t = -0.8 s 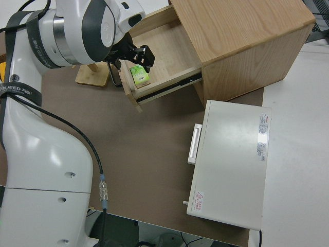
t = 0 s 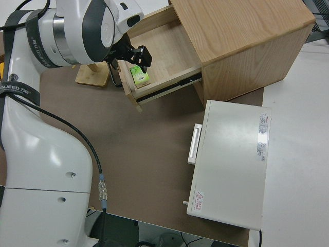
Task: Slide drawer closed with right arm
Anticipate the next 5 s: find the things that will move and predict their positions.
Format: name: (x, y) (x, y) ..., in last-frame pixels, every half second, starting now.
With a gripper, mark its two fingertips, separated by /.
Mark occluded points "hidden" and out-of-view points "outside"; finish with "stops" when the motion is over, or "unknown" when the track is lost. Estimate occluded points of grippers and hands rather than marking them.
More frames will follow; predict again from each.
black robot gripper: (116, 69)/(144, 73) (124, 71)/(137, 73) (128, 73)/(132, 74) (123, 75)/(126, 75) (101, 79)/(104, 78) (79, 84)/(83, 81) (74, 87)/(78, 84) (85, 90)/(89, 87) (95, 92)/(99, 90) (105, 90)/(109, 88) (114, 86)/(118, 85)

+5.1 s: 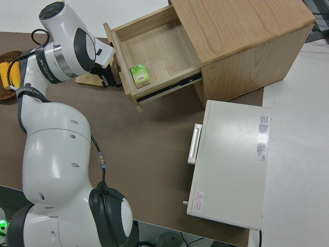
wooden drawer with black handle: (153, 57) (167, 51) (178, 47) (188, 42) (199, 38) (208, 34) (213, 32) stops
small green packet: (139, 75) (154, 69) (166, 64) (178, 59) (187, 56) hidden hidden hidden hidden hidden hidden
black robot gripper: (116, 86)/(119, 84) (130, 79)/(134, 77) (142, 75)/(145, 73) (153, 71)/(156, 68) (164, 68)/(167, 65) (173, 66)/(176, 64) (178, 67)/(181, 64) (178, 66)/(181, 64) (165, 67)/(168, 64) (136, 71)/(140, 66) (117, 81)/(120, 82)

